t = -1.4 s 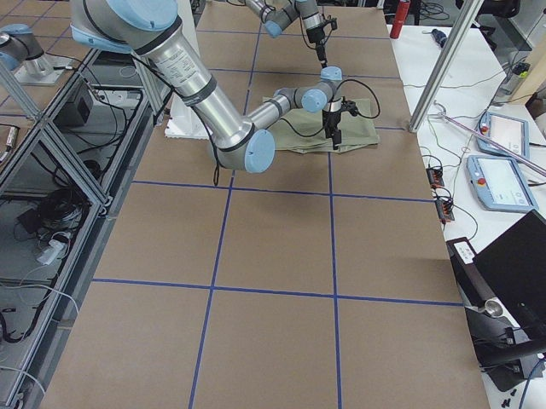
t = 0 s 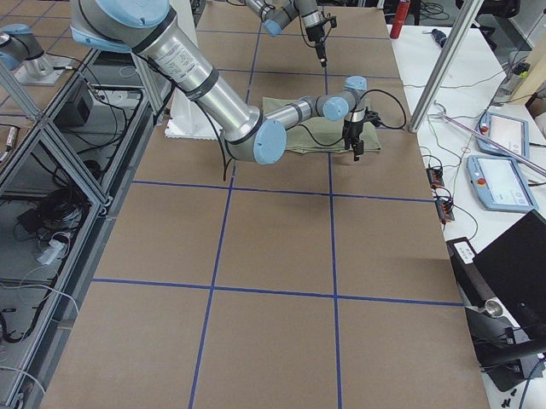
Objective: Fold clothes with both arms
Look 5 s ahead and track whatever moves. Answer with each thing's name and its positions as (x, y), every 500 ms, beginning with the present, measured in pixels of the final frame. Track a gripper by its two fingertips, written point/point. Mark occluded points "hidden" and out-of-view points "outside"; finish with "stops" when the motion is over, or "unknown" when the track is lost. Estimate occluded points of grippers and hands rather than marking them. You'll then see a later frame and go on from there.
robot's left gripper: (325, 64)/(324, 68) (322, 64)/(321, 68) (320, 64)/(319, 68) (312, 64)/(313, 68) (290, 79)/(294, 84) (267, 95)/(274, 102) (264, 97)/(271, 104) (263, 97)/(270, 104) (263, 99)/(268, 105) stops
robot's right gripper: (347, 150)/(355, 160) (350, 143)/(359, 155) (350, 131)/(358, 145) (329, 125)/(336, 141) (307, 117)/(310, 134) (302, 118)/(304, 135) stops

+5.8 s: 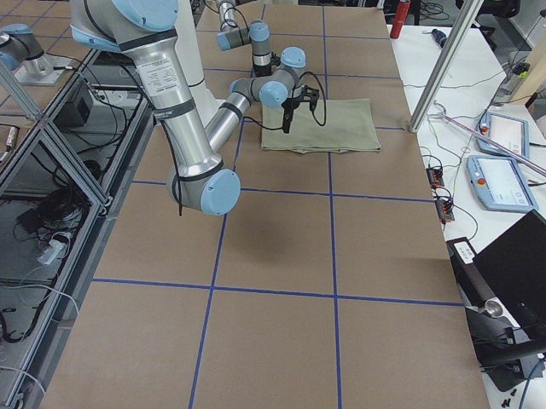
olive green shirt: (319, 126) (319, 126) (319, 126) (319, 126) (319, 126) (319, 126) (319, 126) (318, 126) (314, 124) (305, 121) (299, 119)
robot's left gripper: (265, 102)/(266, 102) (265, 100)/(265, 101) (265, 100)/(265, 101) (264, 100)/(265, 101) (265, 100)/(265, 101) (265, 100)/(265, 101) (265, 100)/(265, 101) (265, 100)/(265, 101) (264, 100)/(265, 100) (255, 91)/(255, 91) (245, 80)/(245, 81)
robot's right gripper: (289, 116)/(286, 132) (271, 118)/(262, 132) (266, 121)/(253, 132) (269, 127)/(256, 137) (271, 131)/(259, 141) (272, 131)/(259, 142) (271, 134)/(259, 143) (268, 136)/(262, 141) (265, 133)/(264, 133) (260, 124)/(259, 124) (246, 111)/(246, 111)

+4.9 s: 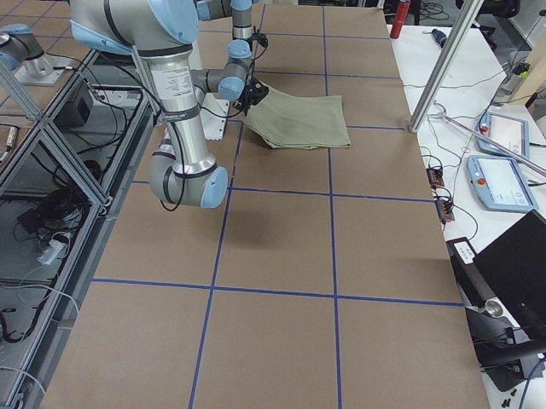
olive green shirt: (298, 118) (303, 119) (308, 121) (311, 121) stops
robot's left gripper: (245, 82)/(245, 82) (257, 80)/(257, 81) (286, 84)/(286, 84) (305, 81)/(305, 81) (315, 89)/(315, 89) (334, 92)/(337, 93) (349, 76)/(359, 82) (351, 55)/(357, 61) (350, 21)/(349, 30) outside/(336, 2) outside
robot's right gripper: (248, 112)/(247, 113) (259, 116)/(258, 116) (288, 115)/(287, 116) (311, 114)/(310, 115) (323, 118)/(323, 118) (339, 122)/(333, 127) (356, 122)/(343, 135) (369, 132)/(360, 148) (376, 173)/(376, 193) (357, 229)/(366, 255) (325, 256)/(335, 286)

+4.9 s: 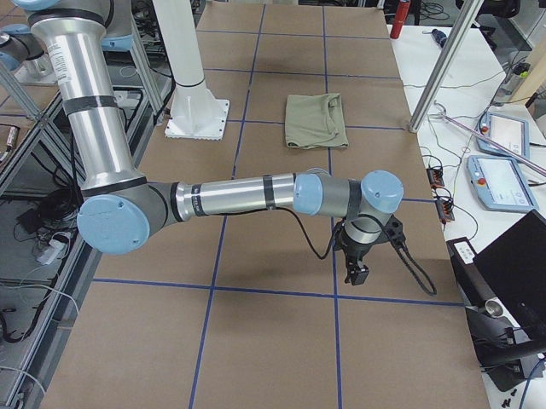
robot's right gripper: (329, 255)/(340, 285) (317, 258)/(327, 288) (311, 261)/(318, 292) (300, 266)/(304, 298) (300, 275)/(299, 306) stops

